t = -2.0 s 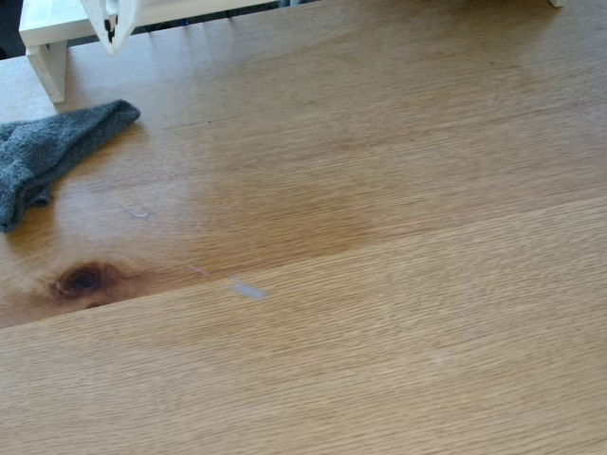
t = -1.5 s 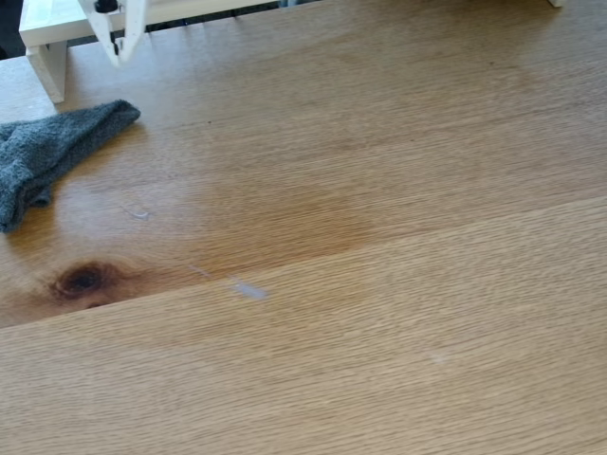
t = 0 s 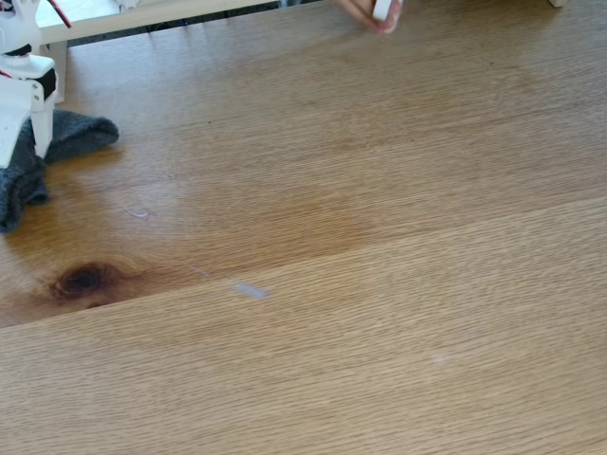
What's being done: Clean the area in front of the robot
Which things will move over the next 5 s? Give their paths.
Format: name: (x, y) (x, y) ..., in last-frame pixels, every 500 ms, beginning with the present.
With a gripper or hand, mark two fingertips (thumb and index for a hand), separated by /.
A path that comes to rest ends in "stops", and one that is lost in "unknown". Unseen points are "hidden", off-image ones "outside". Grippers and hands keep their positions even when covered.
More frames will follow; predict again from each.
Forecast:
dark gray cloth: (38, 159) (154, 141) (269, 123) (317, 176) (302, 247) (206, 283) (145, 265) (96, 236) (48, 207) (98, 192) (173, 181)
white robot gripper: (4, 167)/(42, 157) (119, 146)/(153, 134) (234, 124)/(265, 110) (274, 187)/(302, 154) (260, 259)/(292, 228) (168, 287)/(202, 262) (108, 269)/(143, 249) (60, 242)/(97, 228) (11, 216)/(50, 207) (63, 200)/(100, 191) (138, 188)/(174, 177)
human hand: (377, 23)/(394, 16) outside outside outside (605, 118)/(605, 100) (546, 90)/(593, 78) (512, 71)/(564, 63) (489, 55)/(531, 52) (466, 39)/(498, 41) (510, 46)/(530, 45) (570, 57)/(578, 54)

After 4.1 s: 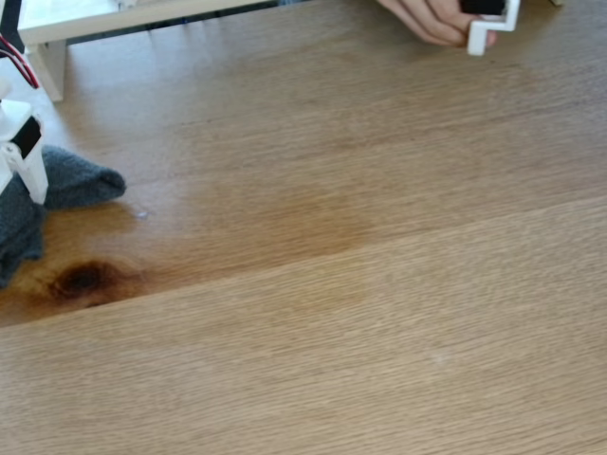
dark gray cloth: (38, 201) (113, 190) (188, 179) (181, 200) (170, 239) (176, 300) (57, 303) (174, 227) (78, 171) (30, 151) (34, 157)
white robot gripper: (2, 210)/(41, 203) (78, 198)/(115, 189) (154, 185)/(189, 174) (142, 187)/(186, 182) (132, 223)/(176, 219) (140, 291)/(182, 285) (23, 301)/(65, 296) (145, 224)/(184, 210) (42, 170)/(80, 161) (0, 152)/(31, 143) (20, 158)/(64, 146)
human hand: (461, 36)/(491, 39) (522, 48)/(540, 47) (583, 60)/(588, 55) (605, 68)/(605, 62) (605, 111)/(605, 100) (552, 152)/(594, 123) (467, 68)/(497, 59) (596, 43)/(605, 33) outside outside outside

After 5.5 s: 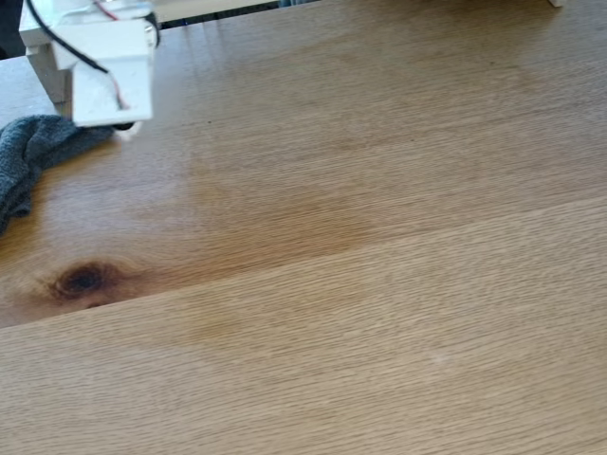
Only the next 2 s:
white robot gripper: (122, 139)/(130, 136) (156, 77)/(161, 73) (167, 68)/(172, 64) (171, 57)/(176, 52) (174, 50)/(179, 45)

